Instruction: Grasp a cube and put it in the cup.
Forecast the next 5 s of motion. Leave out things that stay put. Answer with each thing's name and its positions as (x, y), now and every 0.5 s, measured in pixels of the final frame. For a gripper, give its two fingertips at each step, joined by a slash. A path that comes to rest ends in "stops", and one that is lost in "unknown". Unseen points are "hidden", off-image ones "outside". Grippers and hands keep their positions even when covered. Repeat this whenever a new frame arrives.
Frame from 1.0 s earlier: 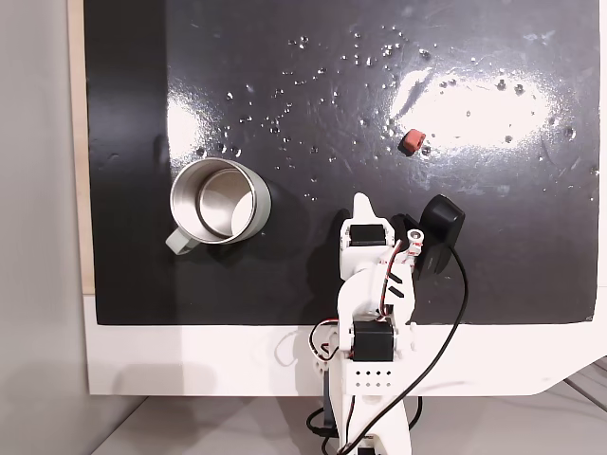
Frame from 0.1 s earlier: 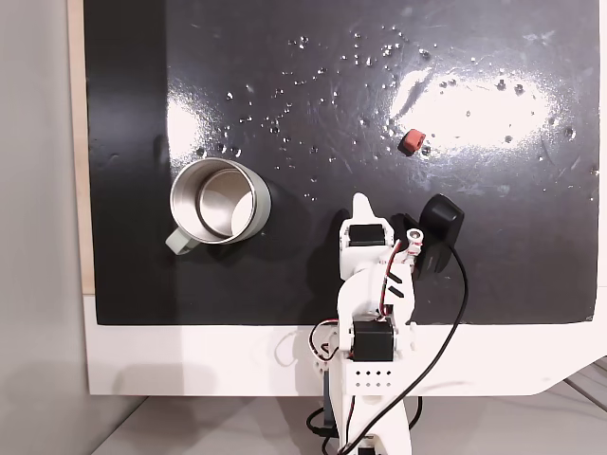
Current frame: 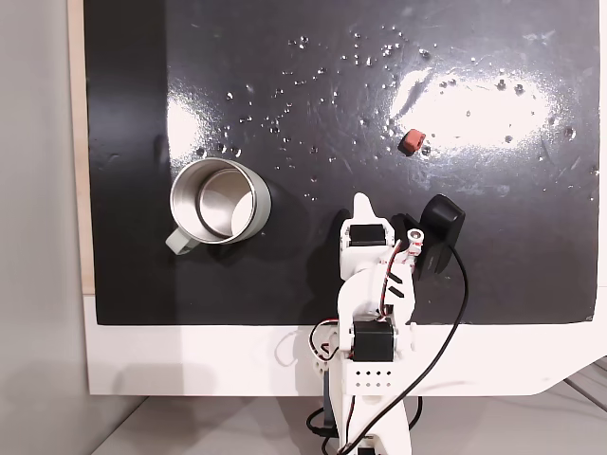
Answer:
gripper: (365, 197)/(365, 197) (379, 192)/(379, 192) (398, 167)/(398, 167) (407, 145)/(407, 145) (403, 146)/(403, 146) (405, 146)/(405, 146) (406, 147)/(422, 125) (403, 154)/(428, 118) (409, 153)/(433, 119) (407, 158)/(429, 125) (405, 159)/(425, 128)

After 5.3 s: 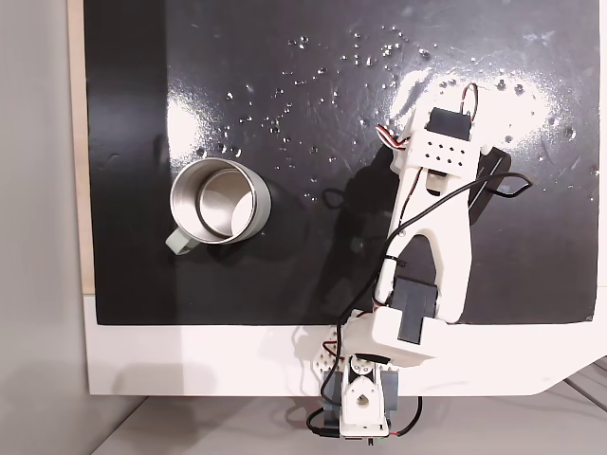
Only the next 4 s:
small red cube: hidden hidden hidden (384, 136) (316, 131) hidden hidden hidden hidden
gripper: (405, 159)/(419, 136) (406, 159)/(413, 146) (399, 146)/(408, 131) (391, 148)/(400, 131) (335, 130)/(340, 111) (230, 169)/(222, 152) (223, 197)/(213, 183) (220, 205)/(207, 187) (217, 207)/(191, 175)

